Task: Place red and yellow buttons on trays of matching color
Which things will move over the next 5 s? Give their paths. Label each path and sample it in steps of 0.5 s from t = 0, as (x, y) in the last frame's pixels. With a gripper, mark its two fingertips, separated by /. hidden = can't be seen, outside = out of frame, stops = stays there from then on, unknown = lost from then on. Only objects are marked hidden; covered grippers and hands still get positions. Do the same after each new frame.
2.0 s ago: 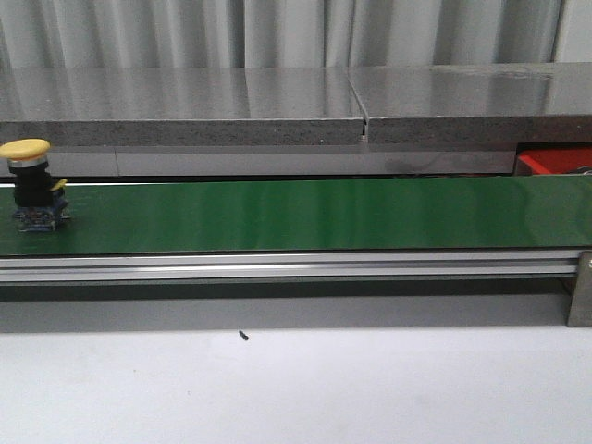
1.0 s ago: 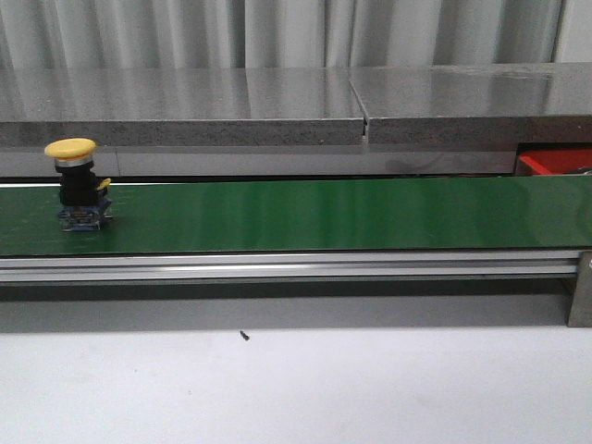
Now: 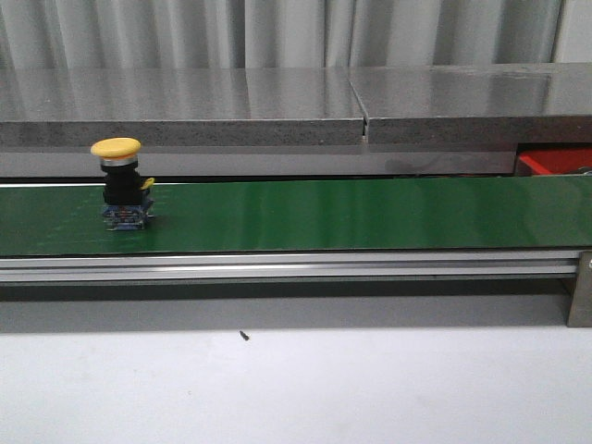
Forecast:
yellow push button: (123, 184) (145, 184) (167, 183) (190, 183) (215, 182) (233, 181) (296, 159) (434, 107) (570, 92) hidden hidden
red push button: hidden hidden hidden hidden hidden (4, 192) (18, 188) (38, 188) (59, 187) (80, 187) (104, 187)
robot's right gripper: outside outside outside (344, 47)/(395, 40) (239, 117)/(284, 102) (207, 168)/(246, 155) (215, 150)/(244, 142) (382, 87)/(411, 84) outside outside outside

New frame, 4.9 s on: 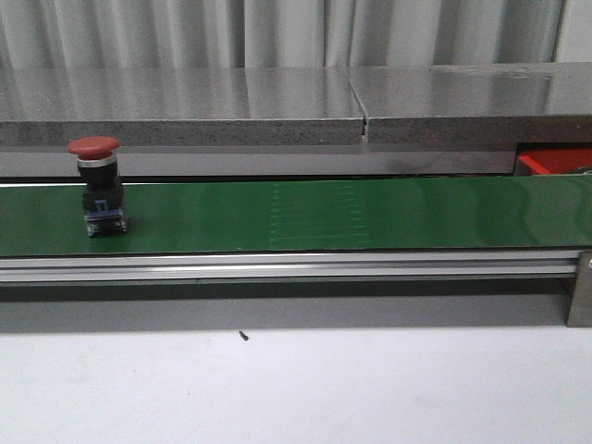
red push button: (99, 187) (126, 186) (150, 186) (174, 185) (199, 185) (223, 184) (243, 183) (261, 182) (280, 180) (428, 76) hidden
robot's right gripper: outside outside outside outside outside (535, 44)/(557, 45) (325, 63)/(375, 64) (240, 134)/(289, 133) (250, 160)/(280, 156) (380, 41)/(408, 43) (586, 29)/outside

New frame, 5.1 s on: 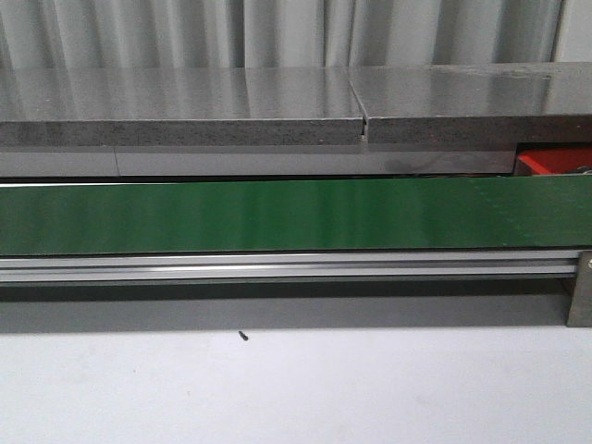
robot's right gripper: outside outside outside outside outside outside (567, 69)/(567, 69) outside outside stops

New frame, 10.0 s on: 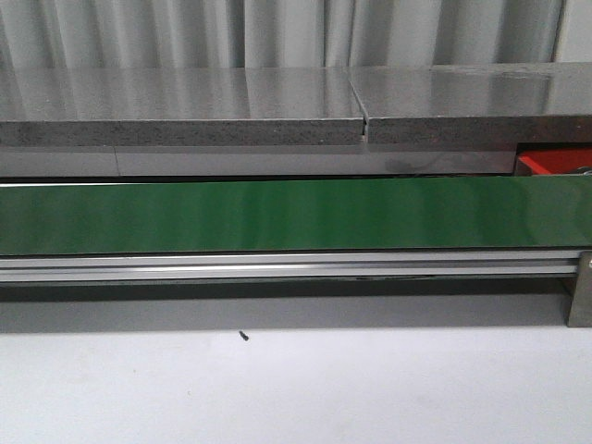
red push button: hidden hidden hidden hidden (5, 186) (19, 182) (39, 181) (58, 181) (81, 180) (105, 180) (127, 180)

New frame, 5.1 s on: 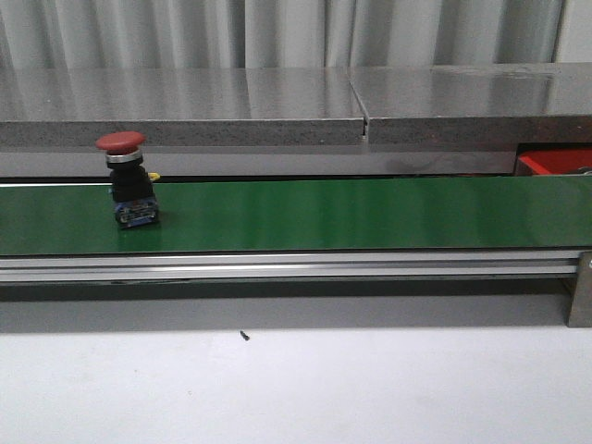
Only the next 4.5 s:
red push button: (130, 180) (150, 179) (171, 179) (196, 179) (217, 178) (231, 176) (342, 91) hidden hidden hidden
yellow push button: hidden hidden hidden hidden (2, 191) (7, 182) (27, 182) (46, 181) (66, 181) (88, 180)
robot's right gripper: outside outside outside (263, 56)/(314, 55) (198, 141)/(245, 133) (201, 166)/(229, 158) (261, 64)/(289, 62) (534, 6)/(562, 7) outside outside

